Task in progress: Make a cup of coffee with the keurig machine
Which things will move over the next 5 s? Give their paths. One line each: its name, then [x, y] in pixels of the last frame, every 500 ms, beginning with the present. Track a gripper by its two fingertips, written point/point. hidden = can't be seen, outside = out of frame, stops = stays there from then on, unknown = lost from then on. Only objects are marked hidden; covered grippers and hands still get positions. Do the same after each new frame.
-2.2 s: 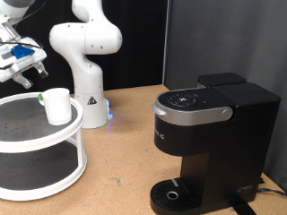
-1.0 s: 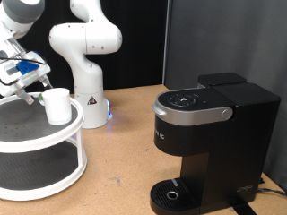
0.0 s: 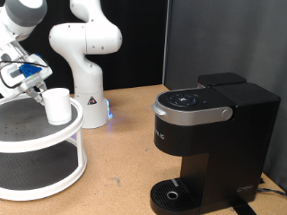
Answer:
white mug with green-taped handle: [57, 106] [61, 96] [66, 85] [72, 82] [81, 86] [94, 97] [103, 106] [105, 125] [112, 145] [126, 160] [143, 166]
white two-finger robot gripper: [41, 100]/[45, 96] [43, 92]/[48, 89] [47, 81]/[52, 78] [54, 78]/[58, 75] [62, 82]/[67, 79] [74, 92]/[78, 88] [82, 101]/[86, 97] [86, 119]/[90, 115] [94, 139]/[98, 135] [107, 155]/[111, 150] [125, 161]/[129, 156]

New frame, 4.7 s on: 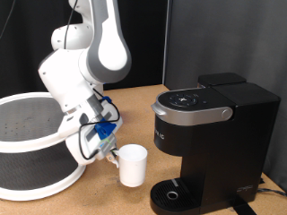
white mug with green-taped handle: [132, 165] [151, 167] [168, 171] [171, 175] [174, 178] stops
white two-finger robot gripper: [113, 159]/[117, 155] [133, 162]/[136, 157] [149, 165]/[153, 161] [152, 169]/[156, 164] [153, 172]/[158, 164] [143, 175]/[152, 155] [126, 171]/[138, 150] [116, 162]/[129, 143] [112, 142]/[125, 125] [113, 123]/[126, 108] [122, 106]/[134, 92]

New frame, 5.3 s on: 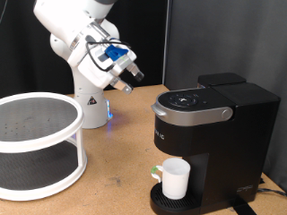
white two-finger robot gripper: [130, 91]/[141, 78] [132, 72]/[142, 60] [137, 60]/[148, 48] [152, 55]/[159, 44] [170, 51]/[172, 43] [187, 44]/[179, 37] [199, 39]/[181, 33] [202, 43]/[177, 38] [201, 61]/[177, 52] [191, 79]/[173, 71] [184, 92]/[173, 86]

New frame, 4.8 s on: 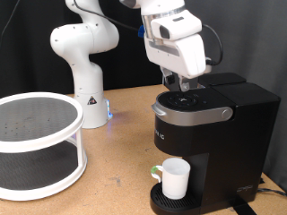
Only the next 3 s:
white two-finger robot gripper: [185, 90]/[171, 82] [182, 95]/[177, 92] [184, 99]/[180, 97] [186, 100]/[182, 98] [185, 101]/[181, 98] stops

